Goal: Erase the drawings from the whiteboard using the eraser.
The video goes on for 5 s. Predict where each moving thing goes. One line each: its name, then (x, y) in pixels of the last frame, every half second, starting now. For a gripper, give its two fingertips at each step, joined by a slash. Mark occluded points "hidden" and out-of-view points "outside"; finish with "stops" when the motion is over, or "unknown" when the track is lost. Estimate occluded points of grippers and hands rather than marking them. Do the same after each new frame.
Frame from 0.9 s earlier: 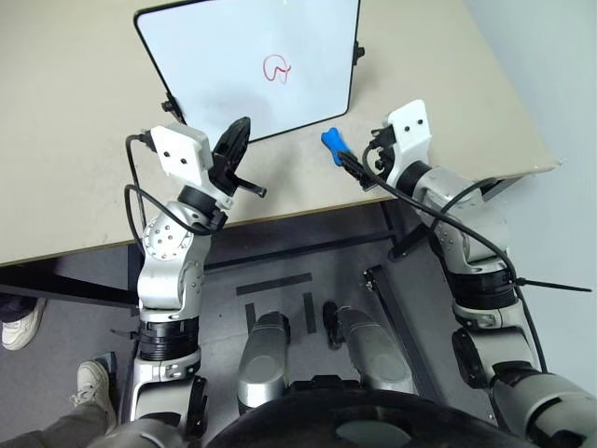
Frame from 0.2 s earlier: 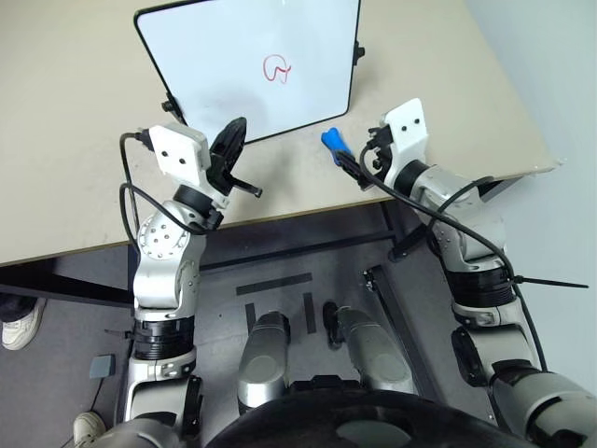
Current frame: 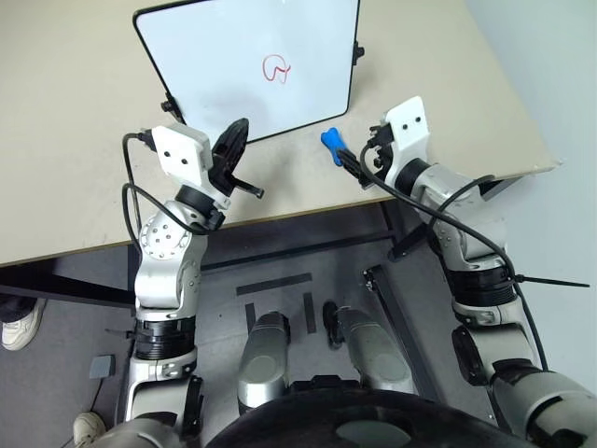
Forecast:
blue bone-shaped eraser: (336, 147) (334, 147) (334, 147) (334, 147) (334, 147) (336, 136) (328, 113) (308, 112) (288, 112) (282, 108) (272, 100)
black-framed whiteboard: (257, 60) (256, 60) (254, 61) (252, 60) (250, 60) (250, 60) (248, 60) (244, 60) (241, 60) (234, 60) (229, 60)
left gripper: (245, 119)/(248, 125) (247, 117)/(249, 123) (235, 129)/(237, 136) (239, 129)/(240, 136) (244, 131)/(245, 137) (247, 132)/(248, 138) (245, 132)/(246, 138) (241, 131)/(242, 137) (236, 130)/(238, 136) stops
right gripper: (337, 152)/(340, 149) (340, 147)/(343, 144) (340, 147)/(343, 143) (327, 150)/(341, 138) (320, 151)/(340, 136) (328, 140)/(343, 131) (323, 116)/(336, 109) (303, 116)/(316, 108) (283, 116)/(296, 107) (276, 112)/(289, 103) (267, 104)/(280, 96)

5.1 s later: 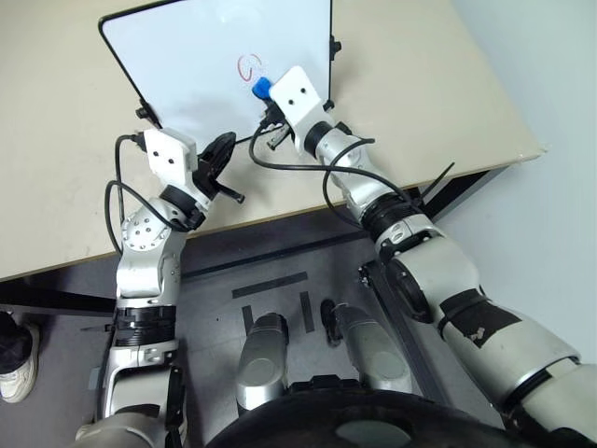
blue bone-shaped eraser: (271, 99) (267, 97) (261, 98) (257, 81) (251, 60) (245, 40) (238, 57) (231, 62) (243, 69) (258, 35) (304, 72)
right gripper: (265, 103)/(278, 94) (261, 101)/(274, 93) (256, 102)/(269, 93) (252, 85)/(265, 76) (246, 65)/(259, 56) (240, 46)/(253, 36) (233, 62)/(246, 53) (226, 68)/(238, 58) (238, 74)/(251, 65) (254, 40)/(266, 31) (298, 76)/(311, 67)

